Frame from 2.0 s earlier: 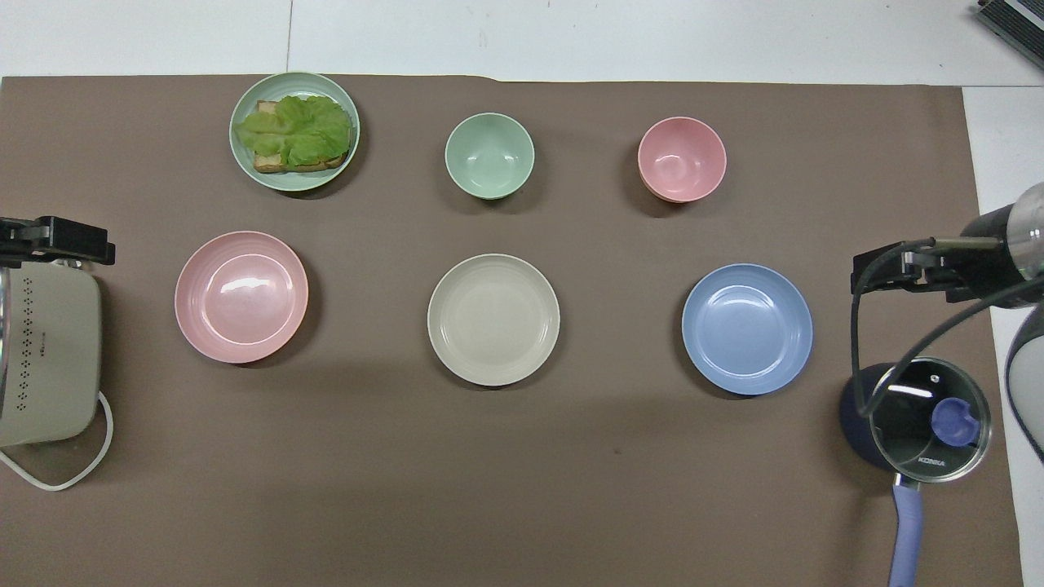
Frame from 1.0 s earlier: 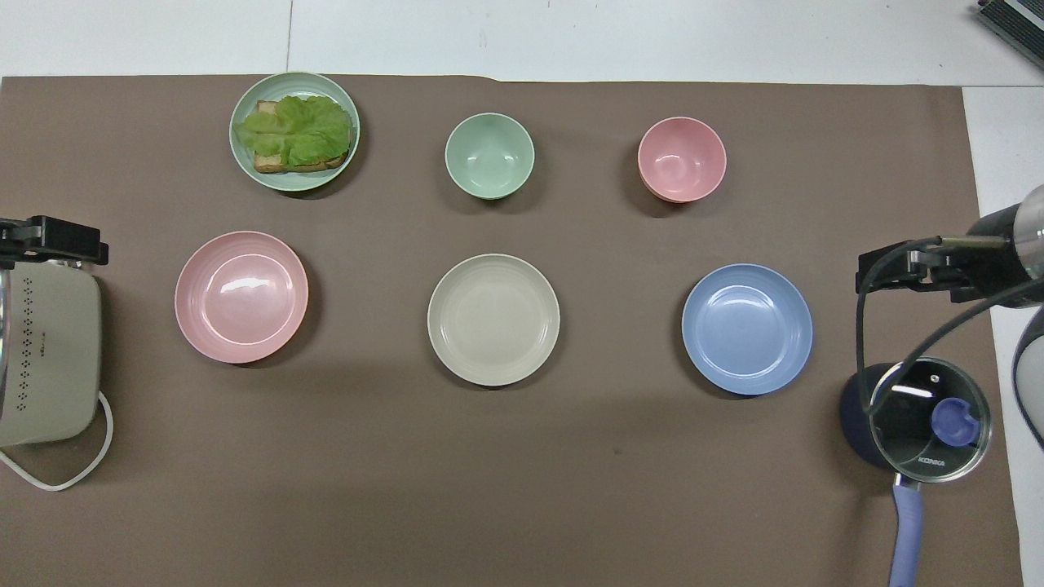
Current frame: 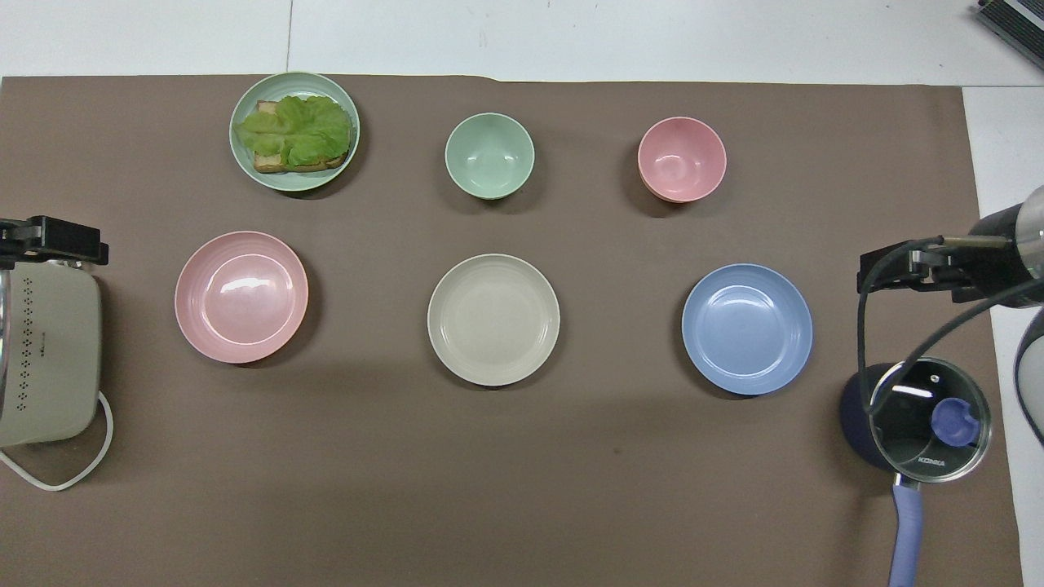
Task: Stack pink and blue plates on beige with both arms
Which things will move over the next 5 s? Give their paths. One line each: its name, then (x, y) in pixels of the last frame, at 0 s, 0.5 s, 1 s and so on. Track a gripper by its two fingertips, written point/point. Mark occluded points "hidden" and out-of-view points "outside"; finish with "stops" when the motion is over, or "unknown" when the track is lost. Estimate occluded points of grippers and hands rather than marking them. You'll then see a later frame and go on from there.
robot's left gripper: (97, 253)/(8, 259) (97, 253)/(8, 259) (97, 253)/(8, 259) (97, 253)/(8, 259) (97, 253)/(8, 259) (99, 253)/(11, 258) (95, 253)/(7, 259) (95, 253)/(6, 259) (165, 289)/(98, 298) (209, 313)/(151, 323) (195, 324)/(178, 327)

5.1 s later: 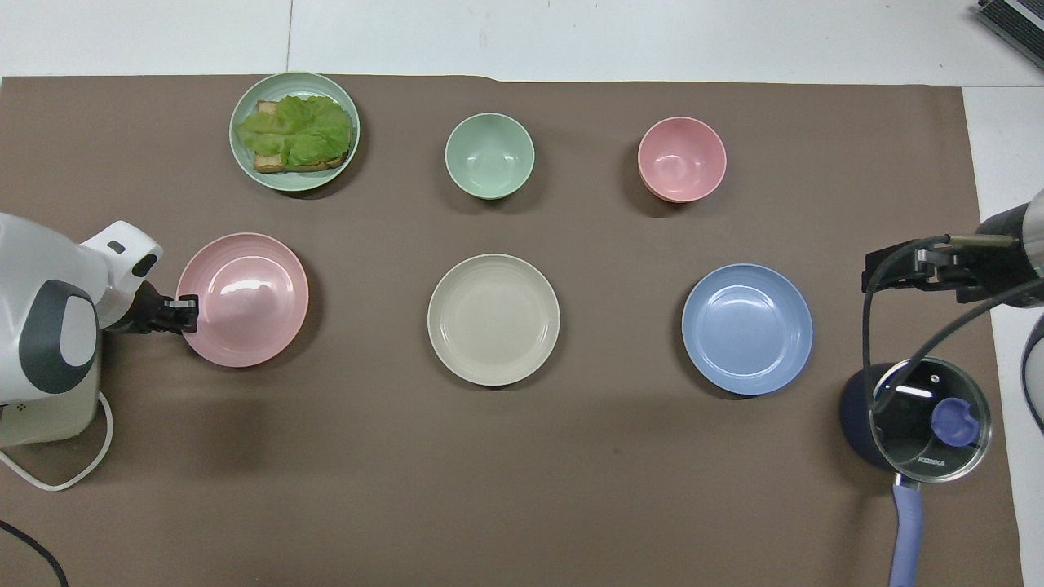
pink plate: (241, 300) (244, 308) (383, 295) (482, 314) (493, 318) stops
blue plate: (747, 329) (747, 329) (747, 329) (747, 329) (747, 329) (747, 329) (746, 331) (715, 319) (612, 290) (531, 294) (503, 308)
robot's left gripper: (192, 324)/(180, 326) (169, 316)/(166, 317) (323, 311)/(320, 312) (437, 327)/(430, 330) (410, 296)/(357, 318) (218, 269)/(147, 284) (140, 236)/(56, 240) (140, 231)/(52, 237) (138, 238)/(50, 244) (134, 241)/(45, 247) (119, 241)/(30, 248)
robot's right gripper: (960, 291)/(870, 282) (967, 290)/(876, 282) (992, 289)/(904, 286) (956, 294)/(881, 298) (876, 309)/(816, 313) (839, 332)/(797, 335) (813, 337)/(805, 337) (805, 317)/(803, 317) (691, 296)/(688, 296) (585, 310)/(583, 310) (568, 318)/(566, 318)

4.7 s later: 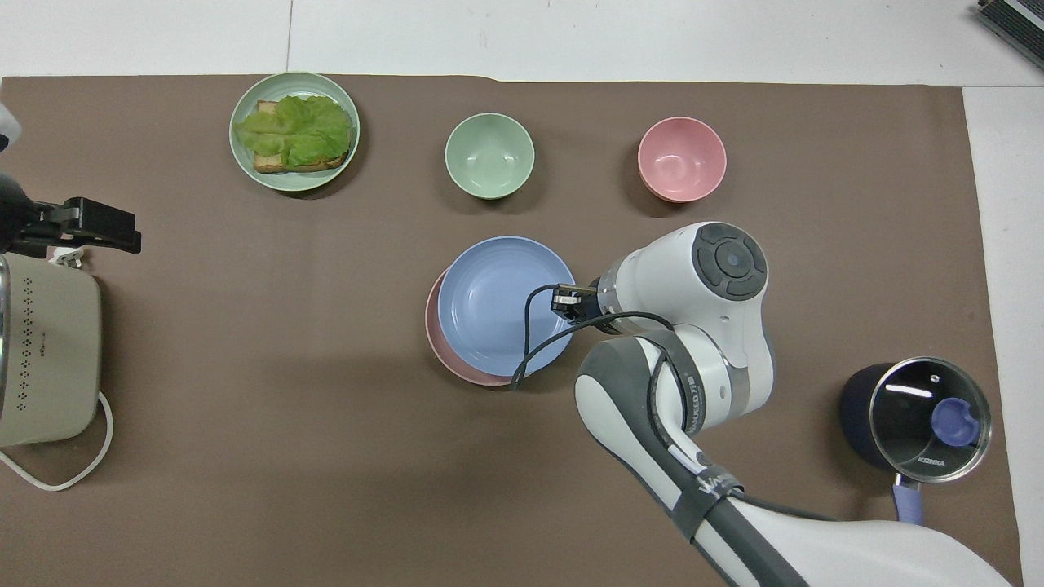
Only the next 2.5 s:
robot's right gripper: (579, 318)/(577, 318) (568, 320)/(565, 319) (586, 335)/(554, 328) (701, 296)/(638, 283) (845, 274)/(771, 264) (961, 275)/(867, 259)

